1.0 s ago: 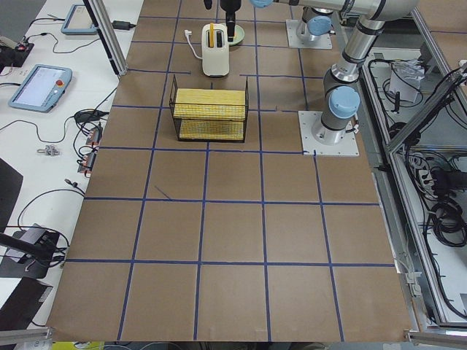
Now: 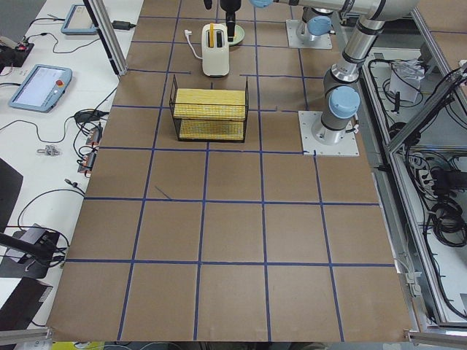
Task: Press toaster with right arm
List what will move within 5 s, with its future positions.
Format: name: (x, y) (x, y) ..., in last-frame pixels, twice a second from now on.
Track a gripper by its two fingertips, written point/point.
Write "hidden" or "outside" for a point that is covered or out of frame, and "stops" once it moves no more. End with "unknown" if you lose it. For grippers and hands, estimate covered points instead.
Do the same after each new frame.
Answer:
left gripper: (221, 9)/(223, 9) (219, 10)/(222, 10) (218, 12)/(222, 12) (215, 16)/(219, 16) (212, 21)/(215, 21) (211, 25)/(214, 25) (212, 28)/(215, 28) (212, 31)/(215, 31) (212, 31)/(215, 31) (210, 20)/(214, 20) (213, 12)/(217, 12)

